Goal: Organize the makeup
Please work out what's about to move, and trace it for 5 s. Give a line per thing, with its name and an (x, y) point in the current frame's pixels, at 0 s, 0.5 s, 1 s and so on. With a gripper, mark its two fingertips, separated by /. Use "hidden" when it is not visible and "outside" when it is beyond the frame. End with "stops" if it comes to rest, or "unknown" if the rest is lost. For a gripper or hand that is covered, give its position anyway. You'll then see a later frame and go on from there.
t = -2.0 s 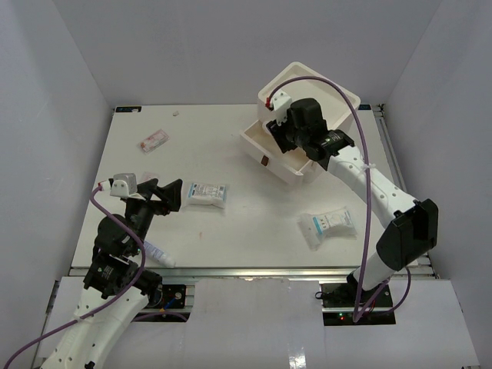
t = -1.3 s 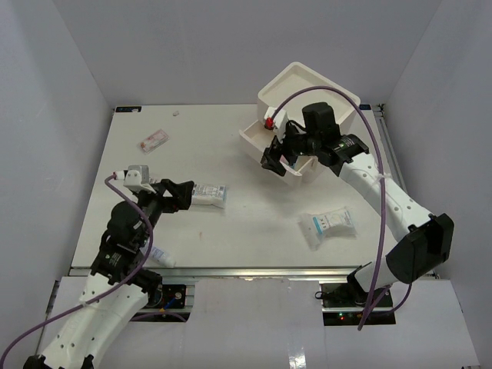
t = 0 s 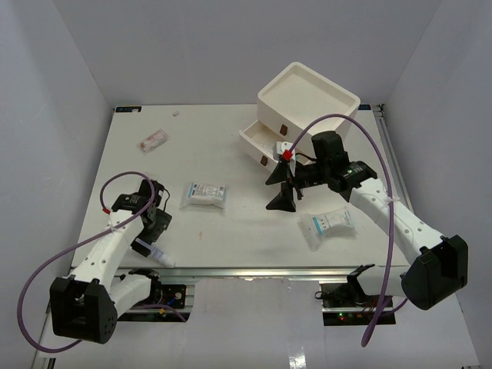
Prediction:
white tube with blue print: (157, 253) (163, 243) (172, 234) (212, 192) (252, 152) (271, 139) (279, 142) (282, 143) (279, 144) (278, 144) hidden
white drawer with brown handle: (278, 153) (278, 153) (278, 153) (278, 153) (278, 153) (278, 153) (278, 153) (278, 153) (278, 153) (279, 151) (285, 145)
robot's left gripper: (148, 252)/(163, 230) (156, 250)/(166, 236) (166, 239)/(174, 229) (204, 205)/(211, 198) (256, 148)/(262, 141) (268, 142)/(278, 129) (259, 136)/(272, 126) (210, 163)/(227, 166) (231, 185)/(242, 185) (256, 164)/(268, 166) (272, 149)/(284, 154)
robot's right gripper: (265, 206)/(266, 183) (268, 204)/(269, 181) (269, 203)/(270, 180) (277, 197)/(280, 173) (291, 186)/(297, 164) (293, 187)/(300, 165) (293, 188)/(300, 167) (282, 178)/(290, 159) (278, 122)/(293, 106) (291, 122)/(295, 117) (290, 122)/(293, 119)

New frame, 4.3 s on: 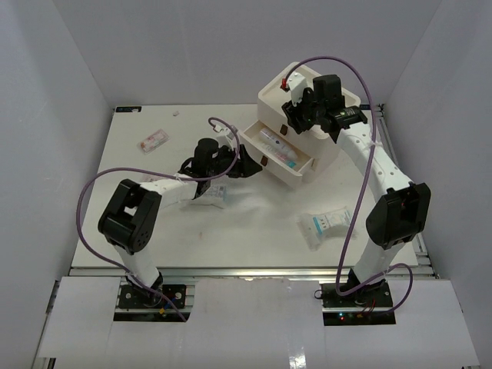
white drawer with brown handle: (278, 153) (283, 147) (289, 141) (294, 137) stops
white drawer with brown handle: hidden hidden hidden (292, 150) (292, 150) (292, 150) (287, 155) (279, 164) (275, 166) stops
robot's left gripper: (251, 167)/(262, 168) (268, 154)/(280, 159) (277, 144)/(290, 149) (270, 153)/(284, 160) (274, 150)/(286, 156) (278, 154)/(286, 157) (278, 159)/(279, 160) (257, 180)/(258, 180) (248, 168)/(263, 174) (212, 151)/(232, 154) (166, 137)/(186, 136)
robot's right gripper: (289, 123)/(298, 114) (290, 121)/(293, 119) (291, 121)/(293, 118) (290, 121)/(293, 118) (290, 121)/(293, 118) (291, 121)/(293, 118) (291, 121)/(294, 118) (292, 121)/(294, 118) (290, 131)/(303, 117) (284, 166)/(289, 145) (274, 207)/(273, 187)

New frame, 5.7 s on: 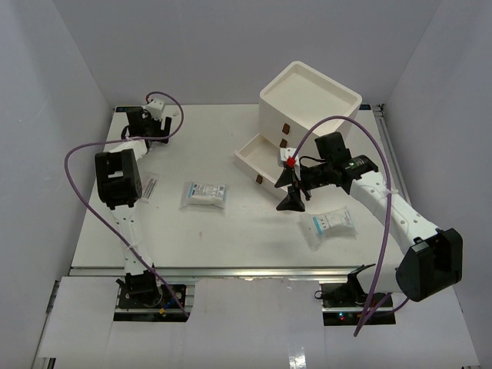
small clear pink packet: (153, 141) (148, 144) (142, 149) (142, 156) (145, 158) (149, 158) (158, 156) (214, 141) (255, 148) (268, 145) (281, 160)
robot's left gripper: (148, 127)/(167, 132) (142, 135)/(160, 140) (137, 141)/(155, 143) (136, 150)/(155, 148) (138, 155)/(158, 152) (139, 156)/(158, 154) (150, 155)/(164, 152) (207, 138)/(217, 133) (257, 150)/(266, 144) (263, 144)/(274, 137) (263, 144)/(275, 136)
robot's right gripper: (276, 208)/(275, 186) (276, 208)/(275, 186) (276, 208)/(275, 186) (275, 208)/(274, 187) (275, 209)/(274, 187) (275, 210)/(274, 189) (276, 210)/(274, 188) (279, 203)/(281, 181) (286, 195)/(291, 173) stops

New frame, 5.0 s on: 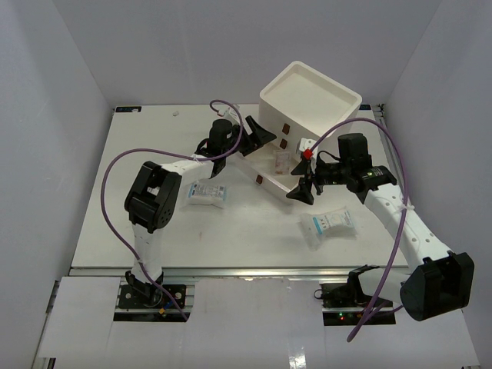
small clear pink packet: (281, 161) (281, 161) (281, 162) (280, 163) (276, 162) (272, 159) (272, 159) (271, 160) (268, 159) stops
robot's left gripper: (263, 144)/(275, 136) (251, 135)/(267, 133) (197, 154)/(219, 156) (176, 176)/(201, 179) (175, 175)/(200, 179) (174, 175)/(199, 178) (174, 175)/(199, 178) (174, 175)/(199, 178) (174, 175)/(199, 178) (171, 178)/(196, 179) (141, 182)/(163, 175)
robot's right gripper: (286, 195)/(291, 173) (285, 194)/(291, 174) (291, 173)/(294, 170) (301, 157)/(301, 156) (288, 155)/(289, 154) (276, 146)/(277, 145) (280, 149)/(281, 147) (284, 154)/(285, 153) (276, 150)/(277, 148) (263, 154)/(269, 147) (253, 182)/(256, 165)

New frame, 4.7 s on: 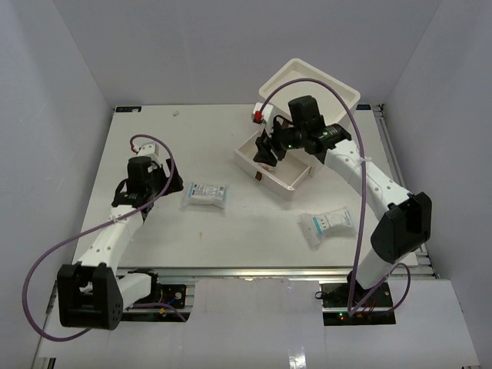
small clear pink packet: hidden (147, 187) (145, 188) (151, 185) (193, 168) (245, 151) (272, 149) (281, 159) (286, 168) stops
robot's left gripper: (157, 185)/(181, 180) (135, 186)/(157, 181) (135, 184)/(157, 182) (140, 184)/(157, 182) (176, 153)/(188, 147) (258, 155)/(268, 146) (267, 149)/(276, 136) (266, 148)/(278, 133) (245, 144)/(261, 135) (242, 180)/(248, 178) (254, 180)/(259, 179)
robot's right gripper: (253, 160)/(259, 147) (256, 188)/(257, 171) (260, 189)/(261, 172) (261, 189)/(262, 171) (269, 180)/(272, 163) (288, 170)/(294, 154) (288, 171)/(294, 156) (288, 171)/(295, 156) (292, 161)/(301, 145) (287, 121)/(301, 105) (291, 117)/(294, 114)

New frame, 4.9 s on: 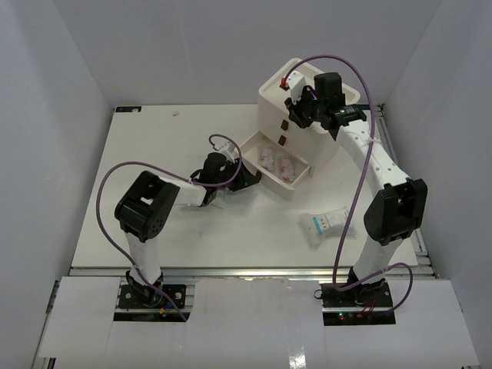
white drawer with brown handle: (274, 164) (284, 156) (291, 148) stops
small clear pink packet: (267, 158) (277, 148) hidden hidden hidden hidden hidden hidden hidden hidden hidden
small clear pink packet: (288, 169) (296, 160) hidden hidden hidden hidden hidden hidden hidden hidden hidden
white and blue cotton pad pack: (329, 225) (329, 225) (329, 225) (329, 225) (329, 225) (329, 224) (327, 215) (323, 167) (320, 88) stops
robot's left gripper: (254, 181)/(258, 180) (269, 164)/(274, 163) (277, 157)/(284, 156) (264, 143)/(277, 146) (225, 159)/(243, 169) (194, 182)/(215, 194) (193, 184)/(215, 195) (194, 185)/(216, 196) (195, 186)/(216, 196) (195, 188)/(217, 195) (201, 206)/(218, 202)
robot's right gripper: (291, 117)/(294, 114) (290, 119)/(293, 115) (290, 120)/(293, 116) (296, 137)/(309, 117) (315, 231)/(308, 210) (330, 235)/(327, 220) (327, 220)/(326, 217) (304, 174)/(304, 171) (319, 88)/(320, 86) (318, 94)/(344, 83) (294, 166)/(306, 140)

